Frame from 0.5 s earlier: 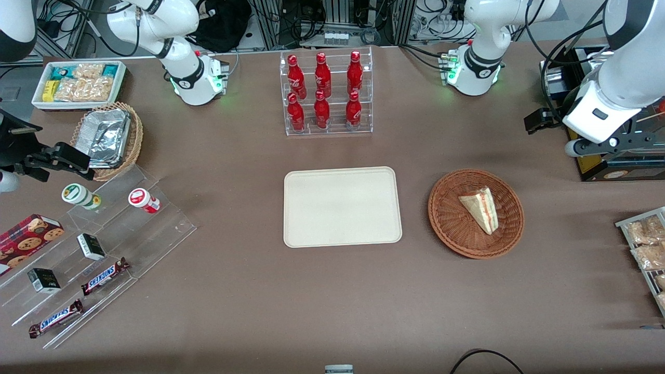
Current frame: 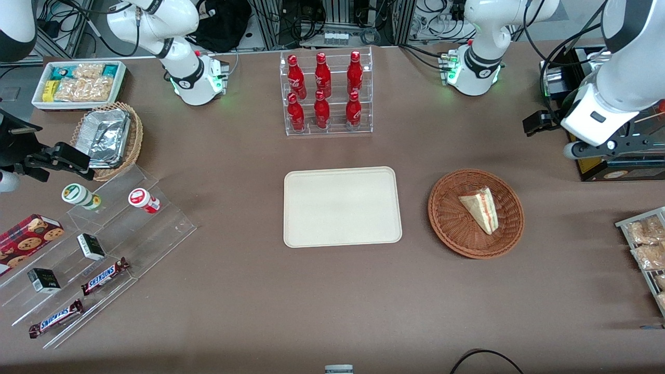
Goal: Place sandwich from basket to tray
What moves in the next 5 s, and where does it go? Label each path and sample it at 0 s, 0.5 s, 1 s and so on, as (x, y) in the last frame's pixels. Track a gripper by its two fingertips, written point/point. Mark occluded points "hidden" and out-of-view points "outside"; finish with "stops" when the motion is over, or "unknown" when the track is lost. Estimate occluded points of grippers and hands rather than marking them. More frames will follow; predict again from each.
triangular sandwich: (481, 209) (481, 209) (481, 209) (481, 209) (481, 209) (481, 209) (481, 209) (481, 209) (484, 207) (454, 206) (424, 206)
gripper: (529, 132)/(571, 127) (513, 153)/(551, 149) (493, 171)/(526, 168) (482, 183)/(512, 179) (478, 200)/(502, 186) (473, 206)/(492, 187) (471, 205)/(488, 188) (475, 200)/(481, 195) (481, 195)/(485, 193) (472, 188)/(476, 186) (423, 185)/(427, 184)

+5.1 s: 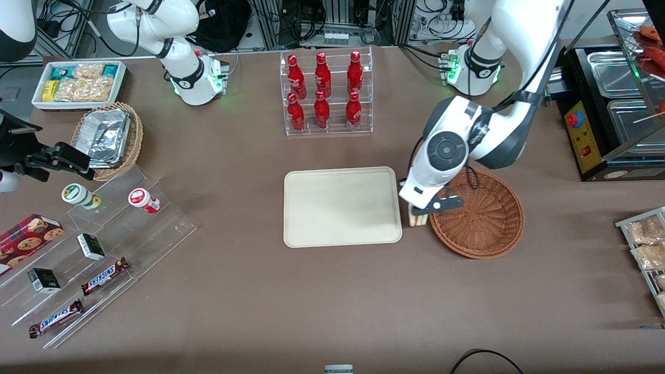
triangular sandwich: (418, 206) (380, 207) (350, 206) (342, 203) stops
gripper: (415, 187)/(420, 186) (375, 192)/(379, 191) (344, 190)/(348, 189) (338, 187)/(341, 186) (339, 189)/(343, 189) (333, 193)/(351, 188) (328, 194)/(355, 187) (328, 195)/(354, 187) (324, 194)/(352, 186) (363, 190)/(395, 183) (416, 199)/(448, 186)

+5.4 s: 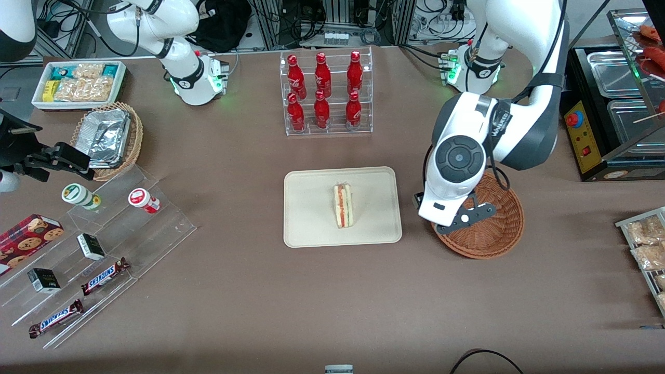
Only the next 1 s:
gripper: (428, 202)/(460, 189) (461, 187)/(496, 175) (513, 146)/(553, 141)

